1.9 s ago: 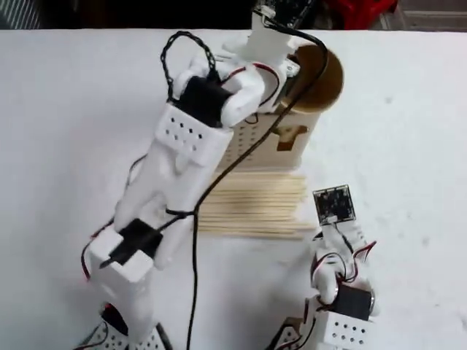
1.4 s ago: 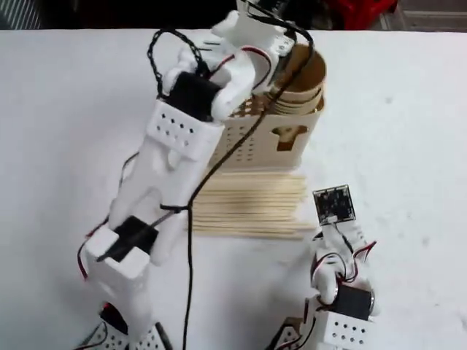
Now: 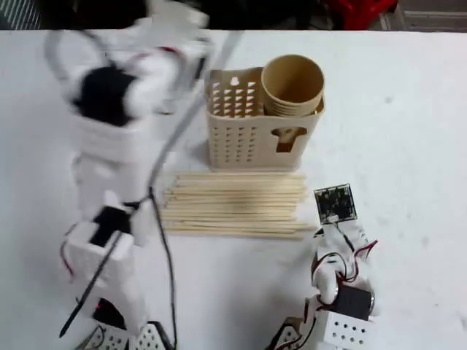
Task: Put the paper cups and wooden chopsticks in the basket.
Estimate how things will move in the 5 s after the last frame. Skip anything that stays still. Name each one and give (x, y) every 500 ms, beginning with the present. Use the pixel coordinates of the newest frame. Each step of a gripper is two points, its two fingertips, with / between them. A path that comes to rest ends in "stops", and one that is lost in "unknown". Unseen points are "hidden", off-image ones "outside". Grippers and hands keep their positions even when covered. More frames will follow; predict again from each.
wooden chopstick: (247, 225) (247, 225) (247, 225) (247, 225) (247, 225) (247, 225) (244, 208) (244, 152) (231, 82) (227, 84) (224, 91)
left gripper: (161, 79)/(184, 83) (79, 118)/(101, 120) (95, 191)/(112, 193) (95, 203)/(109, 206) stops
right gripper: (320, 234)/(329, 232) (322, 231)/(331, 229) (290, 231)/(298, 225) (232, 226)/(239, 215) (227, 228)/(231, 215) (221, 230)/(224, 216) (223, 206)/(226, 199) (220, 137)/(228, 131) (226, 48)/(235, 46) (226, 45)/(240, 42) (231, 56)/(255, 50)

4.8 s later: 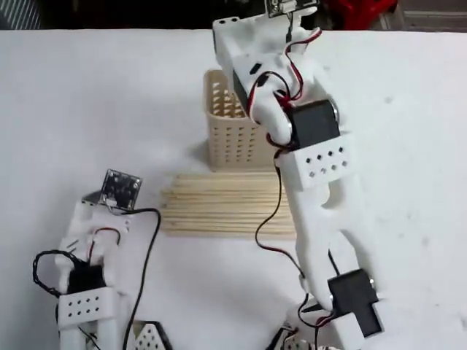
wooden chopstick: (227, 87) (220, 96) (231, 101) (242, 105) (246, 106) stops
right gripper: (227, 44)/(249, 39) (238, 72)/(264, 66) (232, 143)/(249, 132) (226, 213)/(234, 197) (225, 237)/(228, 222) (225, 229)/(228, 220) (225, 234)/(229, 219) (225, 233)/(229, 217) (227, 230)/(229, 222) (223, 239)/(227, 225) (223, 238)/(225, 227)

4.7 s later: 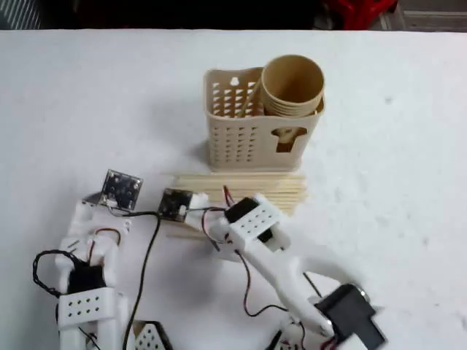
wooden chopstick: (231, 230) (231, 229) (231, 227) (231, 227) (231, 224) (228, 190) (225, 119) (221, 47) (225, 67) (225, 111) (228, 122)
wooden chopstick: (229, 219) (230, 220) (231, 222) (231, 222) (231, 222) (231, 222) (232, 226) (233, 230) stops
right gripper: (222, 243)/(226, 226) (225, 234)/(228, 225) (228, 231)/(231, 220) (224, 235)/(228, 219) (221, 231)/(225, 218) (221, 188)/(226, 182) (215, 105)/(224, 100) (209, 22)/(223, 19) (219, 39)/(238, 32) (229, 102)/(251, 92) (216, 219)/(226, 201)

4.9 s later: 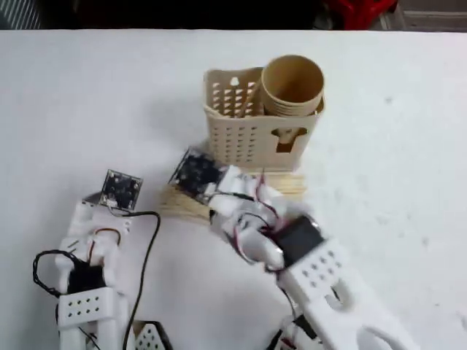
wooden chopstick: (233, 230) (233, 230) (232, 226) (234, 219) (234, 185) (231, 78) (239, 51) hidden (243, 107) stops
right gripper: (216, 217)/(226, 198) (218, 228)/(224, 212) (220, 227)/(224, 217) (221, 218)/(224, 212) (218, 181)/(224, 175) (221, 67)/(234, 63) (227, 14)/(242, 11) (233, 31)/(255, 16) (239, 131)/(256, 127) (227, 200)/(235, 188) (219, 239)/(221, 227)

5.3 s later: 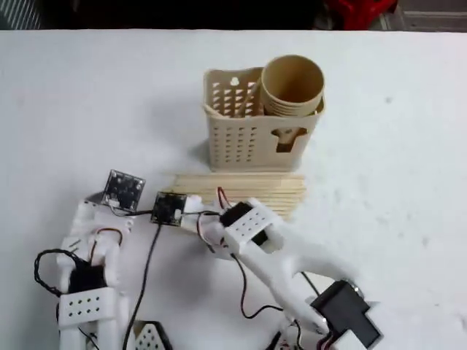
wooden chopstick: (236, 236) (239, 227) (248, 188) (227, 67) (222, 64) (221, 74) (229, 120) stops
right gripper: (217, 236)/(220, 229) (226, 227)/(229, 220) (227, 180)/(233, 174) (214, 50)/(226, 45) (204, 33)/(217, 27) (199, 34)/(214, 26) (213, 101)/(228, 89) (215, 143)/(226, 129) (217, 185)/(224, 169) (220, 210)/(225, 195) (224, 209)/(228, 201)

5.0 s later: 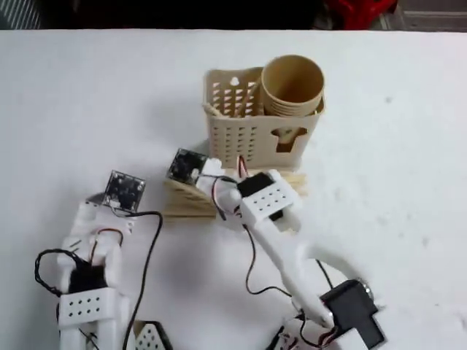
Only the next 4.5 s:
wooden chopstick: (231, 207) (231, 220) (231, 221) (231, 213) (231, 214) (231, 207) (230, 188) (231, 207) (234, 244) (235, 246)
right gripper: (224, 209)/(228, 201) (224, 229)/(228, 212) (225, 230)/(229, 214) (227, 217)/(230, 207) (224, 218)/(228, 208) (222, 210)/(226, 200) (220, 188)/(226, 180) (221, 204)/(227, 192) (223, 237)/(229, 219) (224, 239)/(230, 221)

